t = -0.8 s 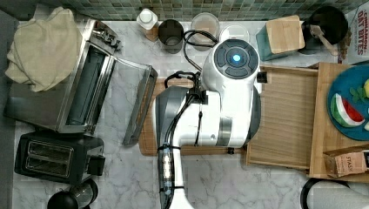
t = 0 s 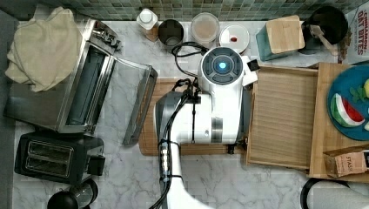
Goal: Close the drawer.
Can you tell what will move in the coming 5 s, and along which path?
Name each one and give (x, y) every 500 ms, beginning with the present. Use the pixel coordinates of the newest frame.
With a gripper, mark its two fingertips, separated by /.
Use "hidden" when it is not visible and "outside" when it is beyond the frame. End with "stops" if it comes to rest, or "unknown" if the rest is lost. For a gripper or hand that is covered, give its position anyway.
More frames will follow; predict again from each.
wooden drawer with black handle: (281, 116) (281, 116) (281, 116) (281, 116) (283, 116) (285, 116) (287, 117) (306, 118) (336, 121) (341, 122) (341, 122)
gripper: (218, 94)/(213, 92) (224, 100)/(219, 99) (226, 102)/(222, 100) (227, 107)/(223, 105) (227, 113)/(222, 112) (232, 103)/(228, 102) (242, 103)/(237, 102) (259, 106)/(254, 106) (292, 109)/(286, 109) (297, 108)/(292, 109) (297, 108)/(292, 108)

